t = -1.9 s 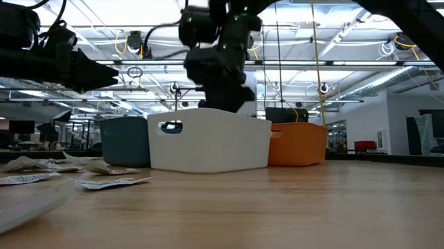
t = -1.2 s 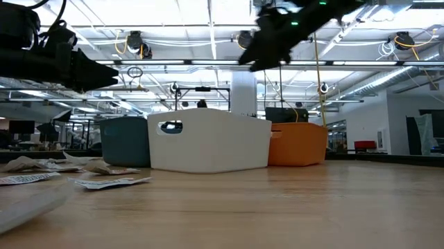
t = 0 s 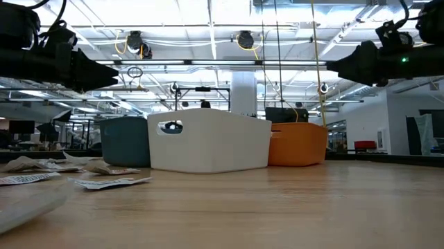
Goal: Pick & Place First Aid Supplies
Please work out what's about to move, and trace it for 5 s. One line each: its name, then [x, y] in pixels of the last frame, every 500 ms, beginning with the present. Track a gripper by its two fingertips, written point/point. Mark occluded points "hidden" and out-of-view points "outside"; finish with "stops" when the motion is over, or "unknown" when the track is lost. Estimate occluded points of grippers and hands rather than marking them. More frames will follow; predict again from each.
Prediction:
robot's left gripper: [119, 81]/[119, 73] [119, 81]/[119, 73] [119, 81]/[119, 73] [119, 81]/[119, 73] [118, 66]/[125, 41] [133, 53]/[148, 24] [117, 49]/[146, 16] [79, 67]/[114, 39] [37, 74]/[85, 54] [10, 36]/outside outside/[75, 32]
robot's right gripper: [328, 68]/[339, 72] [333, 79]/[344, 84] stops

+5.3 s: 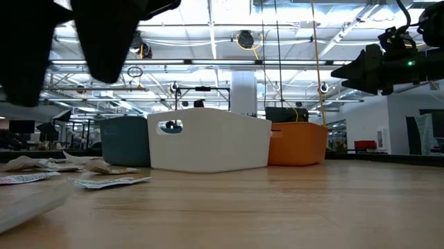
long white bandage packet: [26, 210] [26, 210] [26, 210] [22, 213] [41, 120] [89, 49] [142, 46] [157, 70] [187, 92] [228, 99] [269, 101]
robot's left gripper: [31, 103]/[105, 79] [27, 177]/[110, 165] outside/[64, 221] [19, 220]/[21, 220] [61, 111]/[61, 110] [109, 33]/[109, 33] [157, 43]/[157, 43] [168, 70]/[168, 70] [200, 92]/[200, 92] [243, 94]/[243, 94] [282, 90]/[282, 90]

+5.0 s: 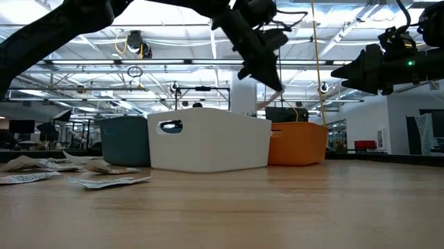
robot's left gripper: [282, 90]/[282, 90] [290, 120]/[290, 120] [284, 123]/[293, 121] [249, 116]/[266, 110] [205, 118]/[221, 115] [197, 110]/[214, 106] [157, 111]/[173, 108] [100, 122]/[115, 125] [90, 138]/[104, 140] [82, 154]/[93, 159] [85, 161]/[87, 162]

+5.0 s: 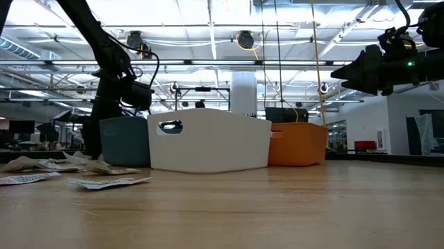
small white packet: [89, 158] [89, 150] [96, 120] [124, 101] [190, 98] [246, 94] [277, 114] hidden hidden hidden hidden
robot's left gripper: [85, 161]/[87, 162] [92, 153]/[92, 153] [97, 117]/[97, 117] [118, 103]/[118, 103] [196, 100]/[196, 100] [253, 98]/[253, 98] [285, 115]/[285, 115] [281, 127]/[286, 125] [261, 120]/[280, 113] [213, 120]/[226, 111] [178, 111]/[177, 99]

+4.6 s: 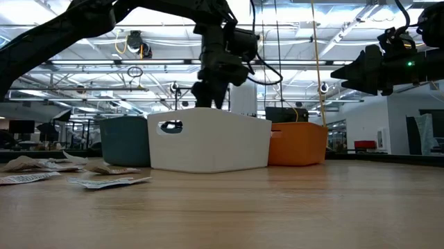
curled white packet: [77, 159] [77, 159] [77, 159] [77, 159] [77, 159] [77, 159] [76, 160] [76, 157] [75, 157] [60, 148] [67, 110]
robot's left gripper: [206, 117]/[217, 109] [168, 111]/[164, 100] [123, 111]/[118, 104] [103, 128]/[101, 122] [93, 139]/[93, 134] [82, 145]/[84, 140] [74, 160]/[77, 158] [63, 168]/[62, 167] [61, 169]/[62, 169] [48, 163]/[48, 162] [63, 108]/[63, 108]

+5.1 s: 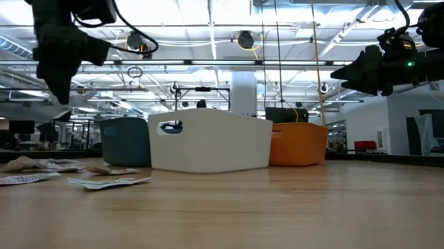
curled white packet: [69, 101] [131, 101] [207, 101] [248, 111] hidden hidden hidden hidden hidden hidden hidden
robot's left gripper: [68, 106]/[68, 106] [133, 105]/[133, 105] [219, 102]/[219, 102] [257, 116]/[257, 116] [270, 121]/[271, 120] [263, 124]/[276, 118] [245, 115]/[261, 106] [213, 97]/[226, 89] [132, 106]/[148, 102] [51, 131]/[70, 133] [19, 149]/[40, 154]

